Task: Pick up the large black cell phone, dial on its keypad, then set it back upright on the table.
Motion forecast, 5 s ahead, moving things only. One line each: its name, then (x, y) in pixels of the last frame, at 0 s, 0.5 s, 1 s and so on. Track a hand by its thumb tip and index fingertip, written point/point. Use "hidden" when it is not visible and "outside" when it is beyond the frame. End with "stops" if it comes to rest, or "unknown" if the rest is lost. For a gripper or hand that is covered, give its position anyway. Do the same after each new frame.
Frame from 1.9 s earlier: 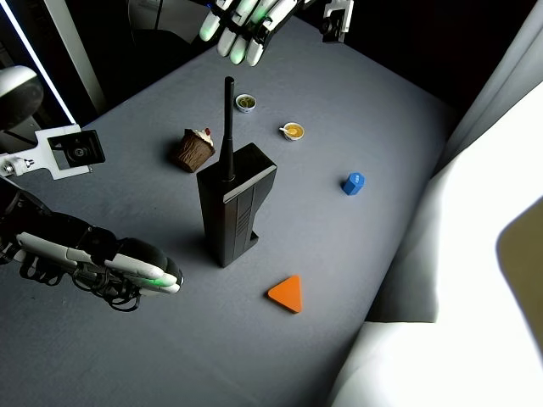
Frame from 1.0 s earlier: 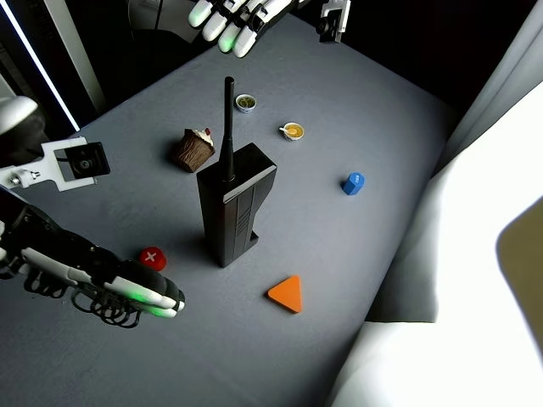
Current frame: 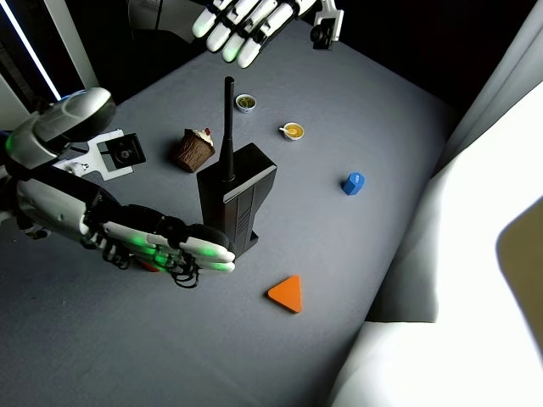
left robot hand: (109, 99)/(226, 246) (137, 111)/(240, 266) (175, 118)/(242, 277) (186, 123)/(246, 280) (192, 123)/(249, 282) (197, 127)/(251, 280) (204, 135)/(257, 275) (212, 142)/(262, 270) (219, 148)/(270, 272) (225, 151)/(277, 272) (228, 145)/(282, 259)
right robot hand: (205, 0)/(197, 33) (208, 0)/(200, 31) (209, 0)/(201, 34) (210, 0)/(203, 36) (210, 0)/(205, 40) (210, 0)/(205, 46) (209, 0)/(205, 49) (209, 0)/(205, 52) stops

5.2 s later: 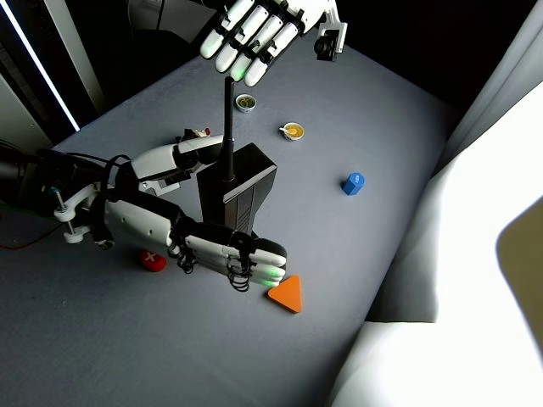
large black cell phone: (233, 196) (235, 197) (237, 198) (239, 193) (234, 171) (226, 144) (219, 116) (213, 88) (212, 78) (215, 78) (219, 78)
left robot hand: (229, 142)/(284, 254) (234, 145)/(289, 249) (240, 149)/(293, 228) (241, 148)/(290, 193) (235, 121)/(277, 147) (219, 85)/(272, 104) (199, 47)/(263, 56) (175, 9)/(251, 5) (172, 0)/(249, 0) (176, 0)/(255, 0) (181, 0)/(261, 0)
right robot hand: (207, 0)/(204, 54) (204, 0)/(201, 56) (204, 0)/(200, 57) (204, 0)/(200, 58) (204, 0)/(200, 57) (204, 0)/(200, 56) (218, 0)/(222, 57) (242, 0)/(259, 60) (250, 0)/(268, 62) (243, 1)/(261, 68) (237, 1)/(255, 75)

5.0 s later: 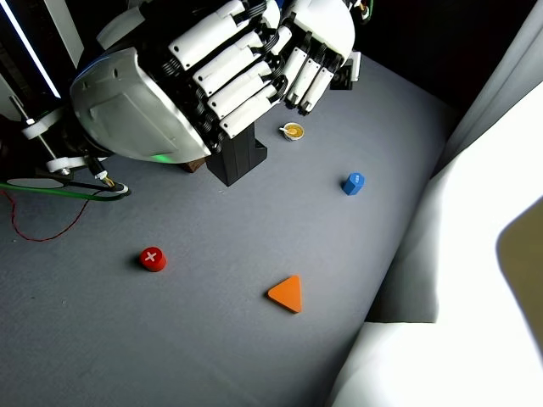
large black cell phone: (219, 78) (219, 76) (219, 74) (218, 75) (216, 74) (215, 75) (213, 96) (209, 114) (200, 129) (191, 143) (190, 155)
left robot hand: (181, 0)/(261, 0) (180, 0)/(262, 0) (179, 0)/(263, 0) (177, 0)/(261, 0) (175, 0)/(259, 0) (172, 3)/(259, 0) (169, 16)/(258, 2) (169, 33)/(253, 17) (175, 54)/(241, 49) (180, 75)/(230, 82) (186, 91)/(234, 105)
right robot hand: (237, 1)/(255, 75) (247, 0)/(264, 82) (257, 0)/(273, 89) (230, 2)/(250, 86) (229, 0)/(249, 79) (238, 0)/(256, 58) (212, 0)/(231, 64) (196, 1)/(215, 71) (195, 3)/(212, 80) (194, 5)/(209, 89) (194, 12)/(211, 103)

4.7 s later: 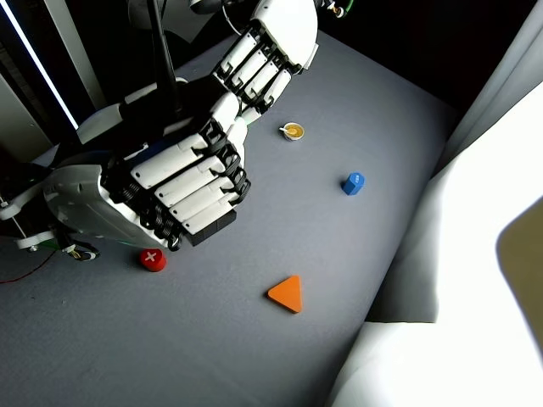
large black cell phone: (188, 150) (192, 159) (195, 161) (196, 162) (198, 164) (200, 160) (201, 161) (200, 165) (200, 165) (201, 165) (197, 164)
left robot hand: (183, 83)/(232, 95) (187, 97)/(235, 111) (189, 102)/(234, 117) (190, 105)/(235, 118) (191, 108)/(235, 120) (193, 105)/(236, 114) (194, 105)/(235, 113) (194, 109)/(234, 118) (195, 109)/(235, 118) (195, 109)/(235, 119) (189, 110)/(230, 120)
right robot hand: (193, 6)/(209, 95) (195, 15)/(213, 109) (206, 18)/(224, 117) (220, 28)/(235, 122) (233, 38)/(246, 126) (230, 41)/(242, 128) (227, 41)/(238, 128) (223, 37)/(235, 126) (222, 37)/(235, 126) (221, 37)/(235, 125) (212, 40)/(227, 125)

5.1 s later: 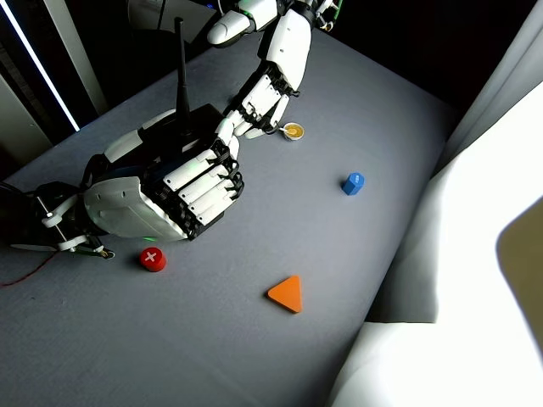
left robot hand: (188, 109)/(229, 120) (188, 109)/(229, 120) (189, 113)/(230, 125) (189, 113)/(230, 125) (189, 112)/(229, 124) (188, 111)/(233, 126) (184, 110)/(241, 134) (180, 108)/(250, 141) (168, 100)/(255, 148) (141, 82)/(257, 161) (103, 65)/(252, 167)

